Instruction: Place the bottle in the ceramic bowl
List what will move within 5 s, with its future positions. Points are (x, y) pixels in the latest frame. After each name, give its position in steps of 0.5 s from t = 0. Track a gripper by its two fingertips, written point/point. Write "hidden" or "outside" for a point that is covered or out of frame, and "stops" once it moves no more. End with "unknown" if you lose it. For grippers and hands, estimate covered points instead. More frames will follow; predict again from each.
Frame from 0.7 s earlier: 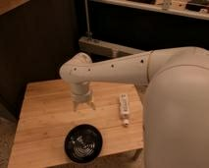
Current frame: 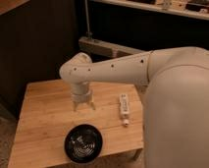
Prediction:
white bottle: (124, 109) (124, 109) (124, 109) (124, 109) (124, 109) (124, 109) (124, 109) (124, 109) (124, 109) (122, 110) (117, 109)
robot's right gripper: (74, 109)/(94, 107) (74, 109)/(94, 107) (74, 109)/(94, 107) (75, 109)/(95, 107) (89, 103)/(108, 103) (98, 99)/(116, 101) (110, 97)/(127, 98) (112, 98)/(129, 98) (111, 100)/(127, 100) (110, 104)/(126, 104) (112, 106)/(121, 106)

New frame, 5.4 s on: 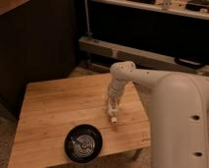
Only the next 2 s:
white bottle: (112, 107) (93, 113) (86, 124) (88, 128) (91, 128)
robot's right gripper: (109, 102)/(111, 102) (91, 109)/(92, 109) (80, 121)/(86, 119) (77, 127)/(93, 121) (82, 123)/(95, 122)

